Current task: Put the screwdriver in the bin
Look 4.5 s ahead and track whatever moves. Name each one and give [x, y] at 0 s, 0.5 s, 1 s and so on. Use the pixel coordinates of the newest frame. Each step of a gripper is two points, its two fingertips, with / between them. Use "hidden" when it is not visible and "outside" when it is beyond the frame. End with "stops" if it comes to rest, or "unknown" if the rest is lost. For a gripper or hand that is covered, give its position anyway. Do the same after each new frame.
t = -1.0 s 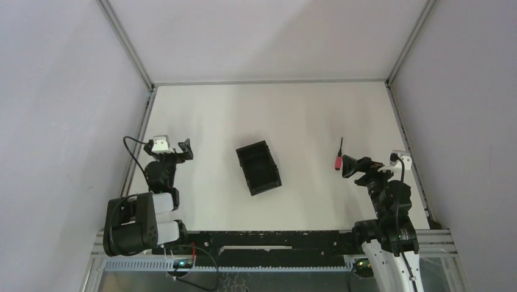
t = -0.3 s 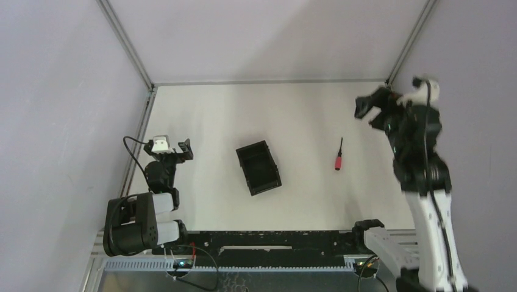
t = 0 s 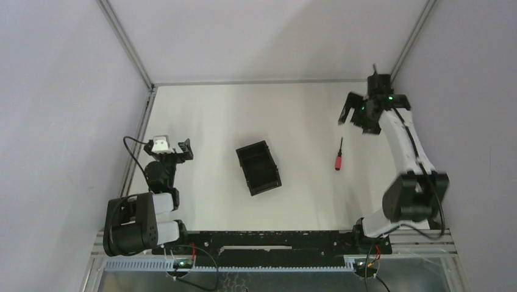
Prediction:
red-handled screwdriver: [339, 154] [339, 154] [342, 153] [343, 143] [265, 143] [261, 166] [260, 170] stops
right gripper: [340, 123]/[363, 132] [327, 159]/[347, 163] [338, 159]/[344, 160] [338, 150]/[345, 151] [264, 149]/[271, 148] [260, 169]/[266, 166] [256, 168]/[268, 162] [276, 155]/[291, 150] [320, 156]/[335, 158] [327, 169]/[342, 173]

